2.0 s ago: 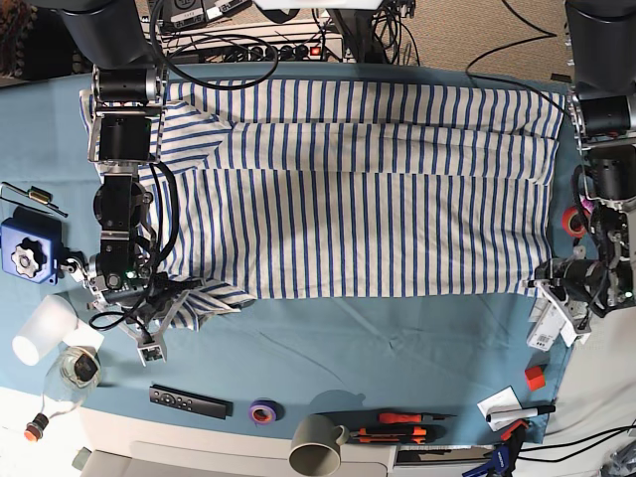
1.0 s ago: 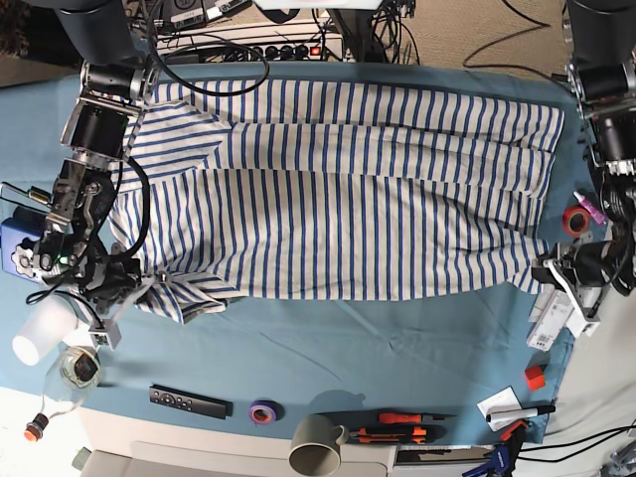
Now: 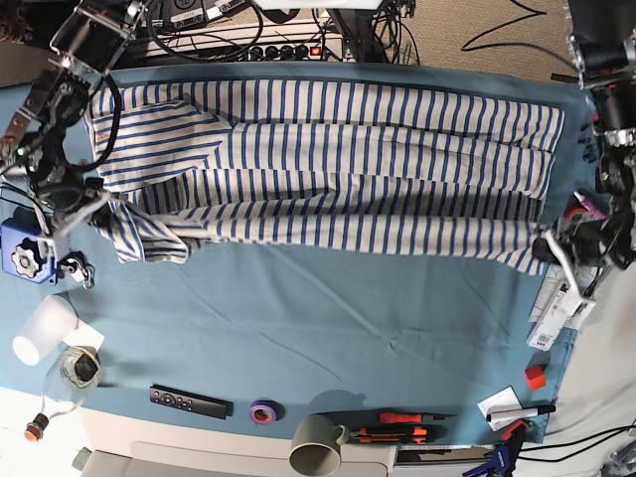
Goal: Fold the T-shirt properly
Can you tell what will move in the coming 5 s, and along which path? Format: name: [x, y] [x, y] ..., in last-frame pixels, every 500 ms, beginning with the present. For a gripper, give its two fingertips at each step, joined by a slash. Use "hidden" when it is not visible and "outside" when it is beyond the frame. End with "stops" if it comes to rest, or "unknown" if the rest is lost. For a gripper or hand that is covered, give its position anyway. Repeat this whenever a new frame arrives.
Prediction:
blue and white striped T-shirt: [321, 169] [318, 157] [318, 152] stops
robot's left gripper: [536, 257]/[535, 256] [547, 211]/[545, 210] [537, 178]/[535, 177] [541, 172]/[539, 171] [539, 153]/[537, 153] [542, 144]/[531, 140] [591, 143]/[578, 138] [557, 132]/[540, 126] [617, 157]/[593, 154] [561, 168]/[541, 164] [545, 154]/[527, 152]
robot's right gripper: [108, 209]/[106, 209] [93, 165]/[91, 165] [95, 144]/[94, 143] [89, 132]/[88, 132] [87, 130]/[86, 130] [97, 112]/[86, 111] [63, 136]/[52, 135] stops

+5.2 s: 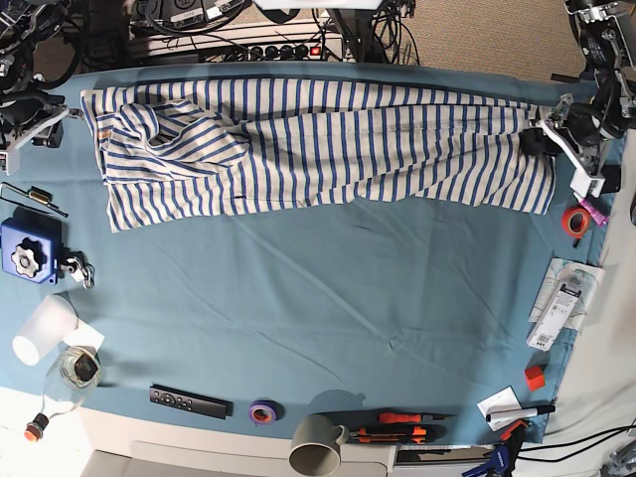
blue and white striped T-shirt: [316, 148] [316, 149] [324, 151] [333, 151] stops
robot's left gripper: [536, 153]/[518, 152] [497, 151]/[494, 150] [560, 177]/[558, 177] [544, 182]/[542, 181] [566, 175]/[547, 170] [554, 171]/[534, 168] [564, 170]/[539, 166] [561, 167]/[536, 163] [572, 184]/[547, 179] [564, 193]/[540, 187] [571, 192]/[547, 188]
robot's right gripper: [62, 132]/[51, 131] [62, 132]/[51, 131] [61, 135]/[50, 134] [60, 138]/[49, 137] [60, 138]/[49, 137] [60, 138]/[49, 137] [61, 138]/[50, 137] [61, 138]/[50, 136] [61, 139]/[50, 137] [94, 147]/[82, 148] [132, 138]/[121, 139]

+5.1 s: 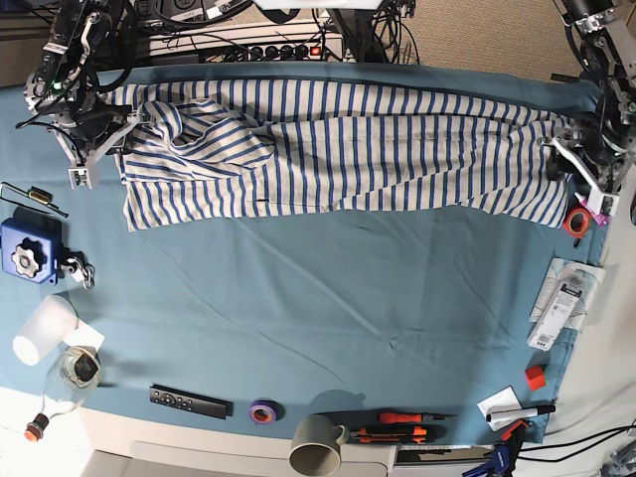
blue and white striped T-shirt: [333, 152] [333, 152] [324, 152] [316, 151] [297, 151] [275, 150] stops
robot's left gripper: [575, 184]/[550, 181] [565, 169]/[548, 169] [547, 164]/[543, 164] [528, 199]/[523, 197] [405, 177]/[401, 174] [317, 168]/[313, 163] [293, 169]/[282, 156] [296, 180]/[281, 164] [384, 170]/[381, 167] [375, 157]/[373, 155] [370, 154]/[367, 152]
robot's right gripper: [132, 138]/[121, 138] [132, 135]/[121, 135] [132, 135]/[121, 135] [132, 135]/[121, 135] [126, 136]/[114, 136] [121, 136]/[110, 136] [121, 136]/[110, 135] [118, 137]/[107, 137] [118, 142]/[106, 142] [91, 167]/[80, 165] [104, 168]/[84, 165]

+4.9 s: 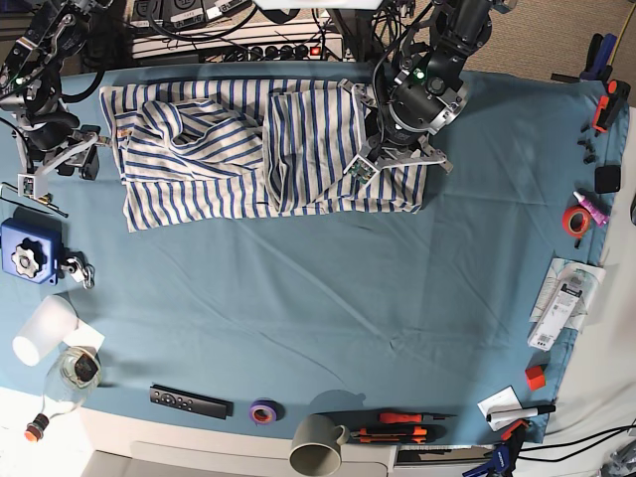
blue and white striped T-shirt: [271, 150] [271, 150] [272, 150] [274, 151] [277, 151] [288, 151] [309, 150] [329, 150] [338, 148] stops
robot's left gripper: [370, 155]/[368, 152] [370, 154]/[367, 152] [369, 155]/[366, 153] [368, 156]/[365, 154] [367, 155]/[364, 153] [372, 158]/[369, 156] [405, 139]/[403, 138] [456, 136]/[454, 135] [478, 137]/[476, 136] [478, 136]/[477, 136] [476, 143]/[474, 143]
robot's right gripper: [99, 165]/[78, 163] [131, 167]/[116, 162] [149, 168]/[138, 163] [150, 165]/[149, 164] [153, 190]/[151, 191] [176, 190]/[174, 192] [263, 177]/[261, 179] [350, 174]/[349, 178] [385, 151]/[384, 154] [404, 157]/[399, 167] [369, 252]/[360, 261]

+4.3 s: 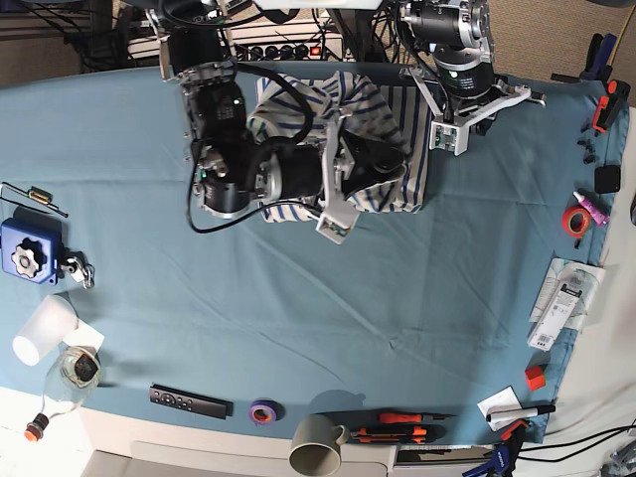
robot's left gripper: [478, 136]/[477, 136] [478, 138]/[476, 137] [422, 163]/[421, 162] [360, 172]/[358, 171] [339, 178]/[338, 177] [350, 154]/[349, 153] [375, 135]/[373, 133] [337, 158]/[336, 157] [363, 115]/[362, 114] [384, 141]/[383, 140] [326, 130]/[325, 128]
robot's right gripper: [390, 149]/[386, 158] [407, 213]/[401, 224] [250, 276]/[241, 280] [137, 230]/[127, 232] [138, 216]/[129, 218] stops

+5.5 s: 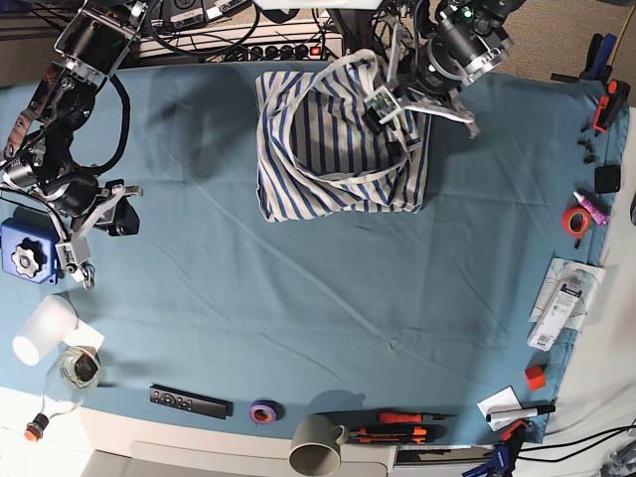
blue and white striped T-shirt: [343, 141] [343, 140] [343, 143] [342, 148] [342, 148] [342, 148] [346, 154] stops
robot's left gripper: [398, 103]/[397, 101] [362, 106]/[361, 105] [372, 87]/[371, 86] [401, 149]/[399, 148] [418, 170]/[417, 169] [363, 183]/[361, 182] [395, 225]/[394, 224] [405, 229]/[404, 228] [433, 239]/[432, 238] [460, 214]/[459, 214] [495, 178]/[494, 178]
robot's right gripper: [138, 219]/[129, 220] [138, 219]/[129, 221] [138, 222]/[129, 223] [138, 221]/[129, 223] [138, 222]/[129, 223] [138, 222]/[129, 223] [138, 222]/[129, 223] [138, 222]/[129, 223] [138, 222]/[129, 223] [137, 220]/[128, 222] [151, 207]/[143, 209]

